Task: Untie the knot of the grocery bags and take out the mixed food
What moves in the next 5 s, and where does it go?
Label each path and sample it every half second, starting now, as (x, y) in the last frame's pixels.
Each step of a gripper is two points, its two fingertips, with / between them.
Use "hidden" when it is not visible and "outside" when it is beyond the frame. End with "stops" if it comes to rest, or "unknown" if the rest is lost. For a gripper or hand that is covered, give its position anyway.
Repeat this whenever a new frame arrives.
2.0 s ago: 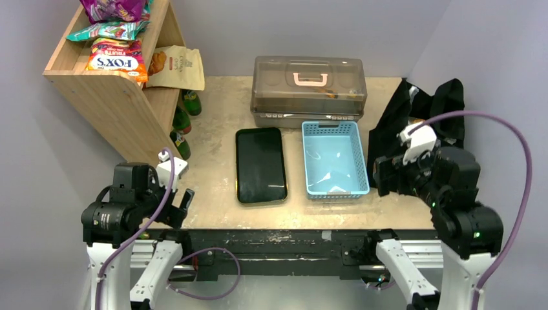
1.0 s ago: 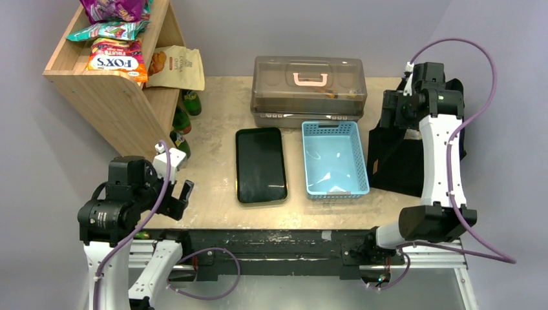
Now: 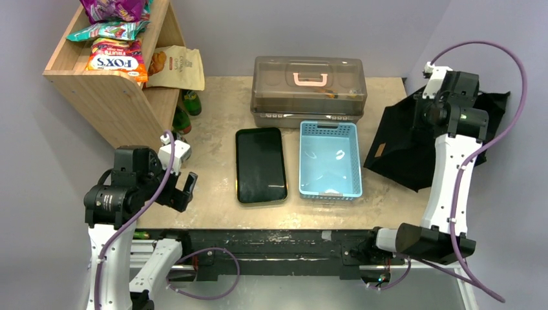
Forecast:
black tote bag: (428, 137) (411, 152) (378, 149) (351, 152) (346, 152) stops
clear plastic bag of fruit: hidden hidden hidden (352, 144) (346, 143) (344, 142) (344, 142) (344, 142) (344, 142) (345, 128) (346, 112)
light blue plastic basket: (330, 160) (330, 160) (305, 159) (280, 159) stops
black rectangular tray: (261, 165) (261, 165) (250, 166) (228, 165) stops
robot's left gripper: (166, 184)/(192, 196) (165, 184)/(192, 197) (164, 186)/(191, 199) (165, 190)/(191, 202) (172, 187)/(196, 199) (174, 182)/(198, 195) (174, 182)/(198, 195) (175, 183)/(199, 195) (176, 182)/(200, 195) (179, 176)/(202, 188) (179, 168)/(203, 182)
robot's right gripper: (416, 125)/(416, 125) (395, 143)/(395, 143) (347, 139)/(347, 139) (316, 129)/(329, 129) (356, 122)/(364, 118) (338, 136)/(342, 133) (330, 138)/(342, 132) (324, 125)/(339, 118) (327, 118)/(327, 118) (343, 97)/(343, 97) (357, 58)/(357, 58)

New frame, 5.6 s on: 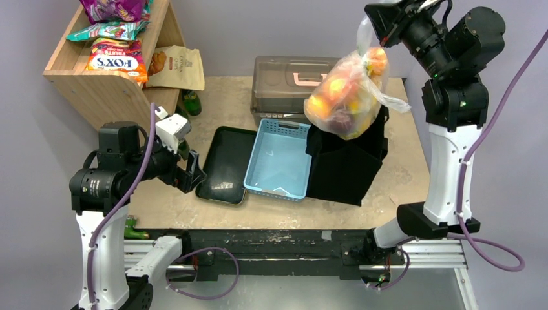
black tote bag: (346, 152) (346, 152) (346, 152) (346, 152) (346, 152) (346, 152) (346, 152) (346, 152) (346, 152) (349, 152) (382, 146)
clear plastic bag of fruit: (348, 94) (329, 75) (264, 105) (252, 137) (237, 157) (243, 152) (242, 156) (239, 156) stops
robot's left gripper: (183, 159)/(207, 173) (187, 138)/(210, 154) (178, 104)/(203, 129) (198, 91)/(218, 117) (229, 122)/(243, 143) (239, 127)/(240, 130) (237, 130)/(237, 130) (234, 136)/(234, 136) stops
robot's right gripper: (368, 5)/(368, 5) outside (273, 18)/(273, 18) (234, 71)/(234, 71) (219, 96)/(219, 96) (213, 104)/(213, 104) (231, 106)/(240, 91) (291, 113)/(309, 100) (358, 122)/(380, 116) (378, 126)/(396, 125) (424, 118)/(424, 118)

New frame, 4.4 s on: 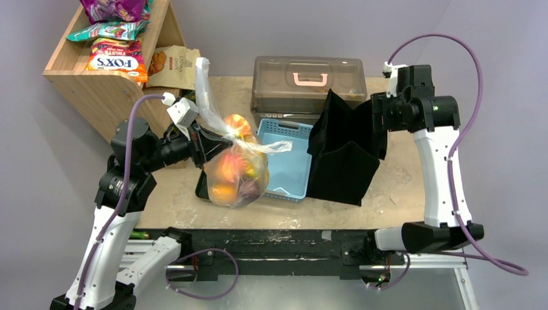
black tote bag: (346, 152) (371, 147) (420, 143) (417, 144) (417, 144) (413, 127) (412, 92) stops
clear plastic bag of fruit: (236, 162) (237, 160) (238, 159) (238, 159) (236, 162) (237, 168) (242, 160) (245, 150) (241, 140) (230, 141) (229, 141)
light blue plastic basket: (280, 159) (280, 159) (280, 159) (280, 159) (280, 159) (280, 159) (280, 159) (280, 159) (280, 159) (277, 159) (262, 159)
black rectangular tray: (228, 165) (228, 165) (228, 165) (228, 165) (228, 165) (228, 165) (228, 165) (228, 165) (228, 165) (223, 165) (211, 168)
robot's left gripper: (232, 141)/(232, 141) (232, 139)/(232, 139) (233, 138)/(233, 138) (234, 138)/(234, 138) (232, 141)/(232, 141) (235, 147)/(235, 147) (243, 142)/(243, 142) (244, 129)/(244, 129) (235, 116)/(235, 116) (222, 117)/(222, 117) (223, 117)/(223, 117)
robot's right gripper: (377, 126)/(397, 124) (415, 121)/(415, 121) (445, 107)/(447, 107) (441, 104)/(471, 99) (418, 185)/(440, 180) (413, 150)/(432, 147) (409, 96)/(432, 94) (383, 133)/(405, 118) (334, 187)/(339, 168) (309, 176)/(309, 157) (293, 168)/(293, 147)

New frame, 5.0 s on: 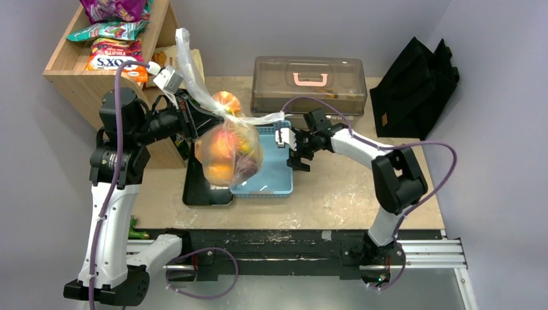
clear plastic bag of fruit: (229, 141) (266, 140) (313, 139) (323, 159) (322, 166) (322, 166) (323, 165) (337, 161) (332, 167) (328, 170) (325, 171)
robot's left gripper: (223, 117)/(223, 117) (260, 123)/(260, 123) (319, 119)/(319, 119) (335, 142)/(335, 142) (323, 141)/(323, 154) (318, 132)/(320, 151) (320, 147)/(321, 152) (305, 154)/(305, 154) (327, 129)/(333, 151) (341, 156)/(341, 158) (326, 161)/(326, 161)
robot's right gripper: (293, 169)/(293, 147) (335, 150)/(353, 131) (357, 126)/(385, 118) (350, 142)/(373, 135) (349, 160)/(365, 147) (341, 154)/(354, 142) (346, 147)/(346, 147) (359, 144)/(359, 144) (352, 149)/(352, 149) (354, 151)/(354, 151) (370, 150)/(370, 150)

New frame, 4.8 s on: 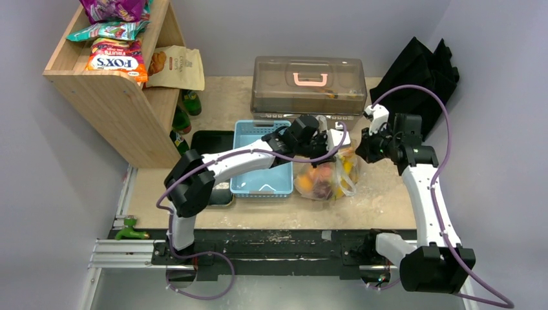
robot's left gripper: (334, 160)/(334, 160) (327, 160)/(327, 161) (325, 151)/(328, 163) (324, 152)/(326, 158) (323, 165)/(323, 165) (314, 167)/(314, 167) (327, 151)/(329, 166) (326, 165)/(326, 165) (317, 173)/(317, 173) (318, 175)/(318, 175) (324, 171)/(324, 171)
robot's right gripper: (358, 151)/(358, 151) (349, 156)/(366, 147) (338, 164)/(352, 155) (345, 156)/(345, 156) (352, 156)/(352, 156) (353, 159)/(354, 158) (340, 156)/(358, 147) (342, 155)/(342, 155) (343, 158)/(343, 158) (351, 154)/(362, 149) (335, 168)/(347, 160)

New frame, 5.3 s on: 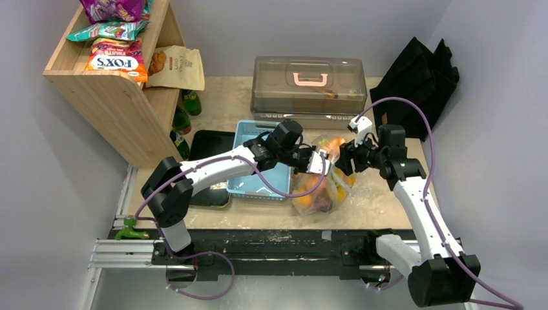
clear plastic bag of fruit: (323, 176) (323, 174) (323, 173) (329, 173) (331, 174) (329, 178) (323, 194) (322, 189) (324, 188) (324, 188) (323, 183)
robot's left gripper: (324, 171)/(324, 171) (325, 170)/(325, 170) (323, 171)/(323, 171) (324, 172)/(322, 181) (329, 160)/(331, 173) (329, 173)/(329, 173) (318, 191)/(318, 191) (322, 180)/(322, 180) (325, 176)/(325, 176) (324, 176)/(324, 176) (316, 177)/(314, 185)
robot's right gripper: (337, 163)/(348, 156) (332, 161)/(343, 156) (337, 156)/(342, 156) (346, 152)/(346, 152) (342, 156)/(342, 156) (343, 158)/(343, 158) (357, 148)/(357, 148) (338, 170)/(348, 163) (334, 166)/(343, 160) (330, 163)/(334, 160) (335, 161)/(335, 161)

